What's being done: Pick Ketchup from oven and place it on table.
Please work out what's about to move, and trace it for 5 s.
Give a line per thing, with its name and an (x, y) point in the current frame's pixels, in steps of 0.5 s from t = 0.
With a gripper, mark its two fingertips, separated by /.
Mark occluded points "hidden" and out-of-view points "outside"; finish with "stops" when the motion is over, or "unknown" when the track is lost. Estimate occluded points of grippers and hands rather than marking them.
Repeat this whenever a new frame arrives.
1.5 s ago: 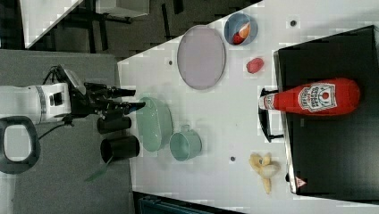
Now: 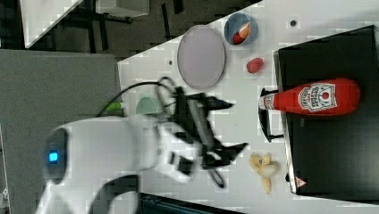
red ketchup bottle: (316, 98) (316, 98) (316, 99) (316, 102) (316, 105) (283, 99) (167, 81) (137, 93) (179, 114) (219, 124) (230, 124)
black robot gripper: (233, 105)/(248, 144) (276, 91)/(286, 132) (303, 84)/(309, 125) (306, 88)/(313, 124) (309, 92)/(316, 123) (275, 81)/(282, 115) (162, 66)/(181, 95) (134, 85)/(153, 102) (180, 107)/(193, 121) (215, 117)/(227, 132) (205, 114)/(216, 130)

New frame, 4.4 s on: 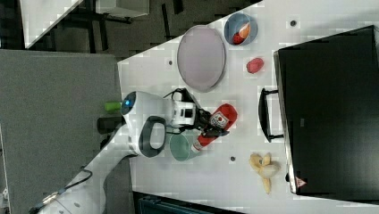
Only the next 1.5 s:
red ketchup bottle: (217, 124) (228, 124) (238, 124) (238, 124)
black robot gripper: (217, 118)/(229, 132) (207, 114)/(218, 131) (190, 110)/(202, 129) (97, 100)/(116, 124)

